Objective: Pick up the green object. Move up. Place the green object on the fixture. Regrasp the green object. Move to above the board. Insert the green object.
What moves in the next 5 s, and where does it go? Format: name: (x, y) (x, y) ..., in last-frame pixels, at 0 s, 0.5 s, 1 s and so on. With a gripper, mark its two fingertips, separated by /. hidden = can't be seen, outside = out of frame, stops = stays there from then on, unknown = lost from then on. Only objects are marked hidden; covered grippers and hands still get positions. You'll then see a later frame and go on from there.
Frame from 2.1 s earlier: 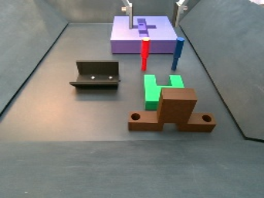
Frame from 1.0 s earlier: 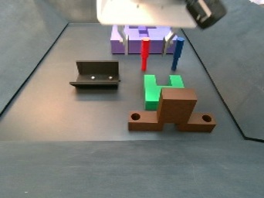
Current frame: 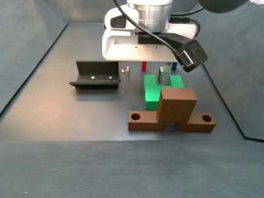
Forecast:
green U-shaped block: (165, 93) (165, 93) (162, 93) (160, 92) (158, 92) (160, 91) (160, 83) (155, 69) (138, 54) (123, 44) (114, 41)
gripper: (127, 80)/(157, 81) (129, 82)/(158, 82) (130, 83)/(159, 84) (136, 83)/(149, 83) (135, 82)/(148, 82) (137, 81)/(150, 81) (136, 72)/(149, 72) (133, 60)/(147, 61) (116, 40)/(131, 42) (102, 25)/(117, 29) (93, 21)/(108, 24)

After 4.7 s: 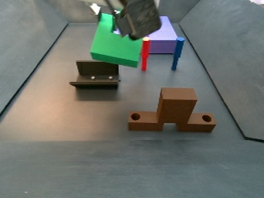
green U-shaped block: (118, 42) (111, 41) (104, 43) (99, 53) (94, 63) stops
gripper: (98, 24)/(113, 27) (91, 21)/(106, 24) (83, 24)/(99, 26) (79, 37)/(94, 39) (74, 47)/(87, 49) (75, 49)/(89, 51) (71, 49)/(95, 52) (60, 31)/(92, 37) (44, 16)/(78, 24) (39, 18)/(72, 25) (44, 23)/(78, 24)

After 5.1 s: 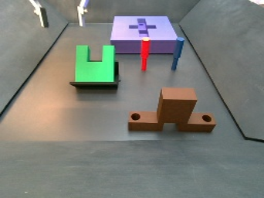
gripper: (45, 25)/(79, 25) (53, 37)/(86, 36) (60, 47)/(92, 47) (65, 54)/(95, 53) (68, 59)/(97, 58) (76, 59)/(89, 58) (75, 58)/(88, 57) (75, 59)/(88, 58) (72, 50)/(85, 50) outside outside

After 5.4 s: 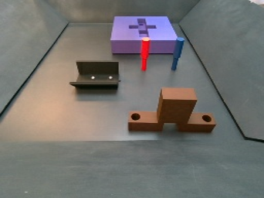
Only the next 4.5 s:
green U-shaped block: hidden hidden hidden hidden hidden hidden (139, 12) (141, 13) (145, 14) (145, 15)
gripper: outside outside outside outside outside outside (122, 4)/(132, 5) (124, 6)/(134, 7) (129, 7)/(139, 8) (129, 9)/(139, 9)

